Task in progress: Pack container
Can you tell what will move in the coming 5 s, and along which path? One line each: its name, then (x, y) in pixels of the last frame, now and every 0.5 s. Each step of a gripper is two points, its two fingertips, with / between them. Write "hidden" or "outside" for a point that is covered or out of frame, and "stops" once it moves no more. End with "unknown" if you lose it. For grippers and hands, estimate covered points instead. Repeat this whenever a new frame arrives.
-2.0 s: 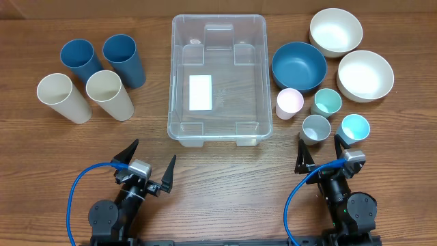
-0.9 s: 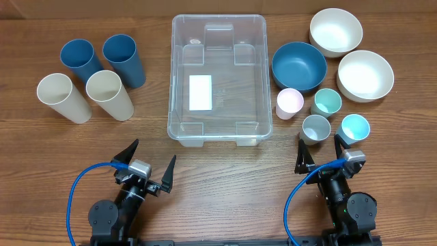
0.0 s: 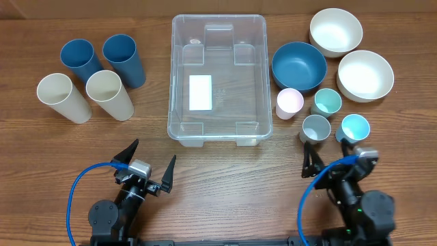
blue bowl: (299, 66) (299, 66) (299, 66) (299, 66) (298, 66) (299, 58) (302, 48) (305, 37) (238, 31) (215, 41) (213, 58)
robot's right gripper: (306, 142)/(340, 140) (303, 66)/(344, 65) (307, 60)/(337, 66) (309, 71)/(333, 78) (313, 69)/(325, 72) (316, 74)/(317, 74) (321, 61)/(321, 61) (332, 46)/(332, 46) (264, 24)/(264, 24) (241, 40)/(241, 40) (237, 49)/(239, 49)

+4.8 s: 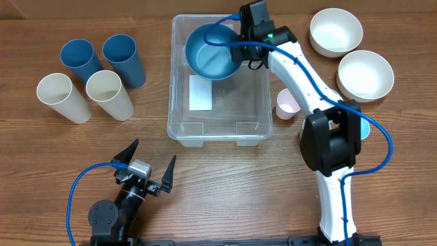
blue bowl: (214, 52) (212, 69) stops
cream bowl: (336, 32) (336, 32) (336, 32) (336, 32) (334, 34) (331, 35) (321, 38) (279, 45) (238, 52) (212, 59) (212, 64)
robot's right gripper: (239, 50)/(239, 50) (232, 49)/(245, 48) (242, 46)/(255, 46) (350, 10)/(367, 19) (352, 29)/(367, 37) (348, 41)/(361, 47) (354, 46)/(354, 46) (362, 20)/(362, 20) (275, 31)/(275, 31) (238, 47)/(239, 47) (229, 56)/(245, 54)

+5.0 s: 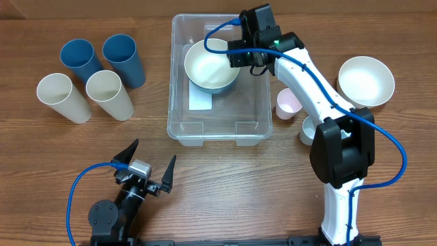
cream bowl: (365, 82) (365, 82) (365, 82) (365, 82) (365, 82) (365, 82) (362, 83) (367, 66) (316, 36) (217, 40) (214, 54)
robot's right gripper: (229, 56)/(245, 54) (233, 82)/(233, 82) (207, 102)/(207, 102) (212, 88)/(212, 88) (219, 80)/(221, 79) (345, 42)/(368, 55) (375, 94)/(387, 106) (377, 101)/(377, 101) (355, 22)/(355, 22) (242, 44)/(242, 44) (232, 58)/(253, 59)

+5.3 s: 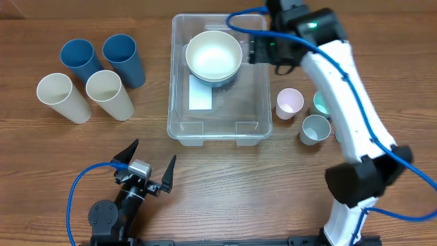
small pink cup: (290, 103) (288, 103) (287, 103) (273, 90) (250, 70) (234, 74) (223, 94) (221, 99) stops
small green cup: (325, 104) (326, 104) (326, 104) (326, 104) (326, 104) (326, 104) (326, 104) (326, 104) (326, 103) (327, 73) (276, 65)
robot's right gripper: (253, 55)/(281, 56) (291, 94)/(317, 101) (288, 108)/(301, 112) (306, 99)/(307, 99) (296, 47)/(296, 47) (243, 89)/(243, 89) (229, 101)/(237, 100) (294, 65)/(309, 68) (334, 98)/(346, 104) (340, 97)/(341, 97) (259, 68)/(259, 68)

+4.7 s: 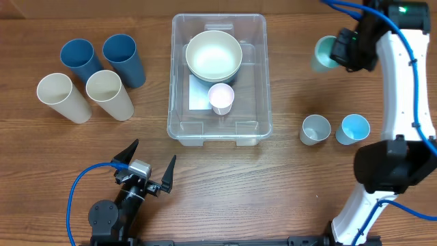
small green cup: (328, 53) (242, 73) (223, 88) (222, 96) (220, 95) stops
small light blue cup: (353, 129) (353, 129) (353, 129) (353, 129) (353, 129) (349, 128) (370, 73) (282, 68) (231, 77) (224, 84) (217, 92)
robot's right gripper: (336, 62)/(336, 62) (241, 75)/(241, 75) (236, 90)/(237, 90) (235, 77)/(258, 74) (365, 83)/(386, 96) (350, 132)/(360, 141) (376, 95)/(376, 95) (260, 67)/(260, 67) (237, 93)/(237, 93) (222, 102)/(254, 97) (329, 69)/(329, 69)

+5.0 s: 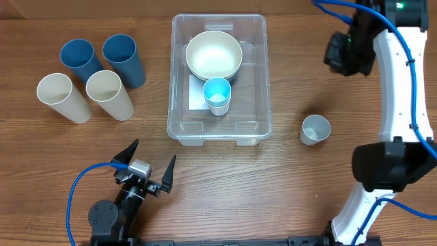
small gray cup: (315, 130) (313, 126) (308, 108) (276, 51) (218, 74) (224, 76) (223, 81) (219, 90) stops
robot's left gripper: (140, 140)/(174, 155) (140, 140)/(174, 155) (140, 140)/(174, 155) (140, 140)/(174, 155) (140, 140)/(174, 155) (140, 140)/(174, 155) (140, 140)/(174, 155) (140, 140)/(174, 155) (140, 140)/(175, 155) (120, 101)/(162, 117) (119, 82)/(155, 81)
robot's right gripper: (329, 69)/(329, 69) (321, 124)/(333, 128) (322, 127)/(322, 127) (271, 61)/(271, 61) (229, 77)/(229, 77) (240, 79)/(240, 79) (235, 83)/(235, 83) (230, 76)/(262, 72) (361, 39)/(391, 62) stops

